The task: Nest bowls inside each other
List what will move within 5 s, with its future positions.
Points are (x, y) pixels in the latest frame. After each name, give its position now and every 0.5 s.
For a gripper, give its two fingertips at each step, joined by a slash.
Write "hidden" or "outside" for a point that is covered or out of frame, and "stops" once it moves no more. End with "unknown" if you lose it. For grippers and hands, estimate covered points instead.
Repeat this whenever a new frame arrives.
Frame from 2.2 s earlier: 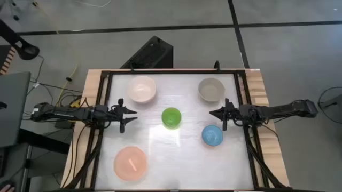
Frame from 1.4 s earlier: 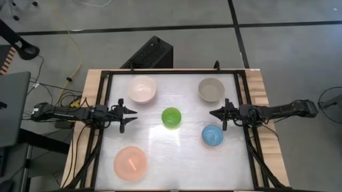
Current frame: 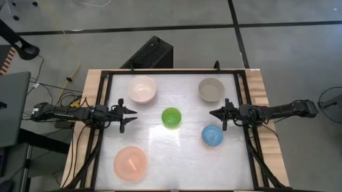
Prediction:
peach plastic bowl: (130, 163) (130, 163) (130, 163) (130, 163) (130, 163) (130, 163) (131, 163) (134, 164) (142, 148) (148, 110) (140, 86)
robot's left gripper: (137, 113)/(137, 118) (137, 113)/(137, 117) (137, 107)/(137, 110) (130, 93)/(132, 97) (132, 96)/(134, 100) (132, 95)/(133, 99) (133, 99)/(134, 103) stops
robot's right gripper: (209, 113)/(209, 113) (209, 113)/(209, 113) (210, 107)/(210, 106) (203, 102)/(204, 100) (173, 119)/(173, 110) (144, 137)/(144, 128) (134, 150)/(135, 142) (135, 150)/(136, 146) (140, 140)/(140, 140) (152, 90)/(152, 90) (147, 74)/(147, 74)

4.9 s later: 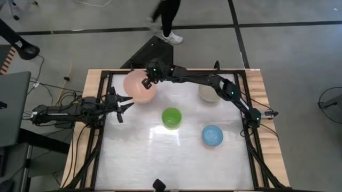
gray bowl: (211, 90) (211, 90) (211, 90) (211, 90) (211, 90) (211, 90) (211, 90) (211, 90) (211, 90) (209, 90) (200, 86)
robot's right gripper: (147, 75)/(147, 74) (149, 76)/(149, 76) (148, 78)/(150, 76) (144, 72)/(149, 67) (146, 75)/(150, 71) (146, 74)/(150, 70) (177, 71)/(182, 67) (211, 81)/(216, 79) (218, 89)/(223, 87) (216, 89)/(221, 88) (214, 86)/(214, 86)

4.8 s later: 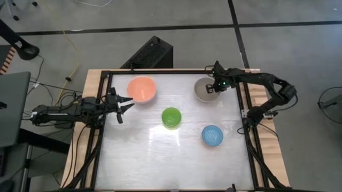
gray bowl: (207, 90) (190, 80) (159, 83) (151, 85) (143, 87) (141, 84) (142, 86) stops
robot's right gripper: (216, 91)/(217, 90) (199, 77)/(199, 77) (167, 76)/(167, 76) (148, 79)/(148, 79) (149, 81)/(149, 81) (148, 78)/(148, 78) (148, 79)/(149, 78) (146, 73)/(149, 71) (147, 87)/(149, 84) (168, 107)/(170, 102) (190, 122)/(191, 116)

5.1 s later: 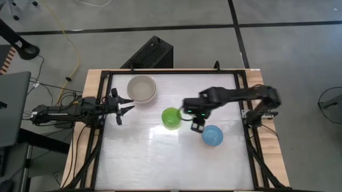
small blue bowl: (212, 135) (212, 135) (212, 135) (212, 135) (206, 129) (182, 108) (162, 93) (144, 86) stops
robot's right gripper: (195, 123)/(197, 117) (213, 128)/(217, 125) (214, 130)/(217, 126) (214, 131)/(216, 128) (209, 124)/(209, 124) (187, 102)/(187, 102) (164, 88)/(164, 88) (149, 82)/(149, 81) (145, 82)/(145, 81) (148, 83)/(148, 83) (148, 83)/(149, 82)

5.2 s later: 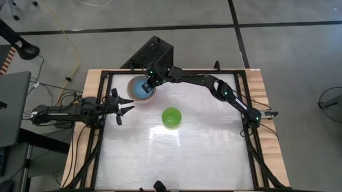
small green bowl: (172, 117) (172, 117) (172, 117) (172, 117) (172, 117) (168, 116) (164, 114) (155, 104) (144, 87) stops
robot's right gripper: (147, 83)/(149, 82) (146, 83)/(149, 80) (151, 80)/(156, 75) (169, 113)/(172, 106) (175, 111)/(179, 105) (175, 115)/(178, 110) (176, 113)/(176, 112) (158, 99)/(158, 99) (149, 79)/(149, 79) (150, 81)/(150, 81) (148, 82)/(149, 81)

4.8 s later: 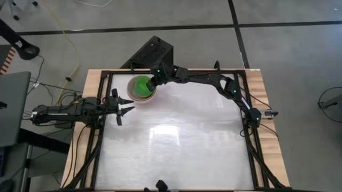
robot's left gripper: (134, 102)/(135, 106) (134, 102)/(135, 106) (134, 102)/(135, 106) (134, 102)/(135, 106) (134, 102)/(135, 106) (134, 102)/(135, 106) (134, 101)/(135, 106) (134, 104)/(135, 108) (135, 105)/(135, 110) (127, 92)/(129, 95) (128, 97)/(130, 100)
robot's right gripper: (149, 82)/(149, 82) (148, 81)/(150, 79) (149, 78)/(153, 75) (159, 92)/(161, 87) (189, 108)/(189, 102) (204, 115)/(205, 110) (211, 116)/(211, 111) stops

